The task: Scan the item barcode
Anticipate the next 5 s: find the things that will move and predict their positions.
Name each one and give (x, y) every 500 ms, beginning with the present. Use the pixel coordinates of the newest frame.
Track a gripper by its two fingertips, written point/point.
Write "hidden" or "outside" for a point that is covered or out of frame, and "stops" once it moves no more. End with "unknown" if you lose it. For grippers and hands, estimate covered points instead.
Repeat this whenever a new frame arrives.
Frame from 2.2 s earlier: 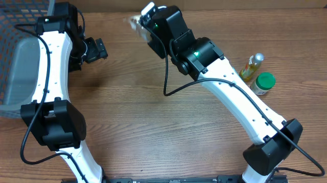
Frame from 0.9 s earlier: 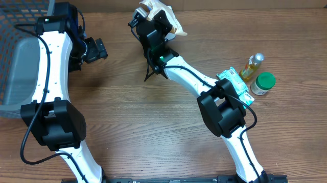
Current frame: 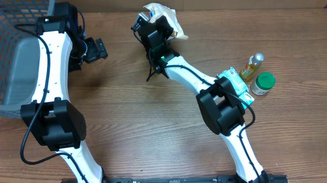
beige and clear snack pouch: (165, 22) (181, 26) (181, 55) (181, 85) (181, 108) stops
robot's right gripper: (163, 21)/(164, 19) (180, 15)/(183, 13) (182, 72)/(185, 71) (183, 96)/(186, 95) (184, 102)/(186, 102) (184, 104)/(203, 101) (177, 85)/(202, 83) (168, 88)/(173, 87) (148, 121)/(148, 120) (162, 106)/(162, 106) (157, 88)/(166, 87)

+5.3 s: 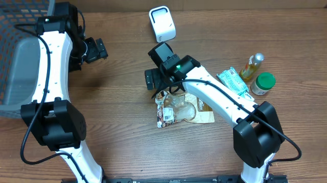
robot's left gripper: (82, 68)/(106, 57) (82, 68)/(106, 57) (82, 68)/(106, 57) (82, 68)/(106, 57) (61, 57)/(90, 44) (51, 85)/(84, 71) (68, 70)/(98, 58) (82, 65)/(108, 58) (82, 70)/(108, 67) (82, 88)/(107, 85) (84, 99)/(108, 97)

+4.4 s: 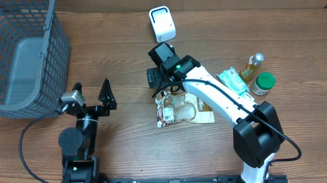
robot's left gripper: (81, 84)/(106, 81) (84, 99)/(109, 96) (85, 104)/(109, 101) (88, 108)/(113, 106) stops
robot's right gripper: (153, 79)/(177, 75) (153, 79)/(177, 75) (153, 79)/(177, 75) (153, 79)/(177, 75) (153, 79)/(177, 75) (153, 79)/(177, 75) (153, 79)/(177, 75) (153, 79)/(177, 75) (153, 79)/(177, 74) (159, 64)/(187, 60) (196, 46)/(229, 47)

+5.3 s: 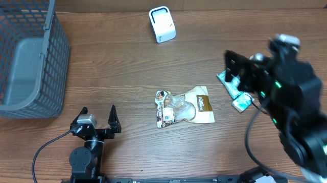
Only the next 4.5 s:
robot's right gripper: (230, 55)/(262, 60) (265, 91)/(294, 100) (270, 107)/(297, 115) (279, 102)/(308, 98) (249, 97)/(275, 95) (235, 102)/(260, 102) stops

